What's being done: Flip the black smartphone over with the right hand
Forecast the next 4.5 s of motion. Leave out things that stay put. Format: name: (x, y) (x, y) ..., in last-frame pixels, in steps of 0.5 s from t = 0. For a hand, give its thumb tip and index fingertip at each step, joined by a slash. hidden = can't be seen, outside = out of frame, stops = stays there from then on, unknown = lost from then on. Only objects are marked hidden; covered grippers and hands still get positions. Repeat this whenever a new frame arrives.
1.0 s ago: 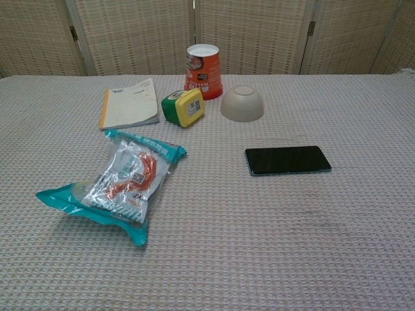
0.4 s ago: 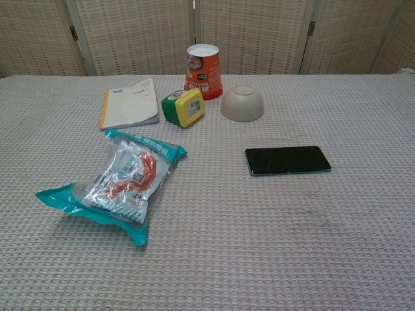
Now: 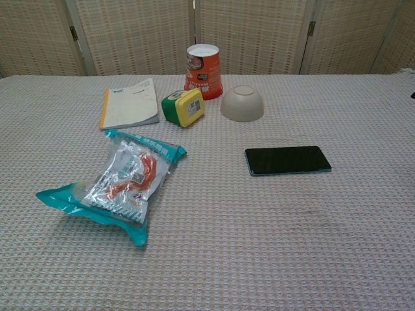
right robot hand: outside (342, 161)/(313, 119) (307, 172)/(279, 134) (298, 176)/(272, 142) (296, 175)/(274, 147) (289, 159)/(273, 148) (294, 161)/(280, 148) (294, 152)/(280, 143) (303, 136)/(272, 101) outside

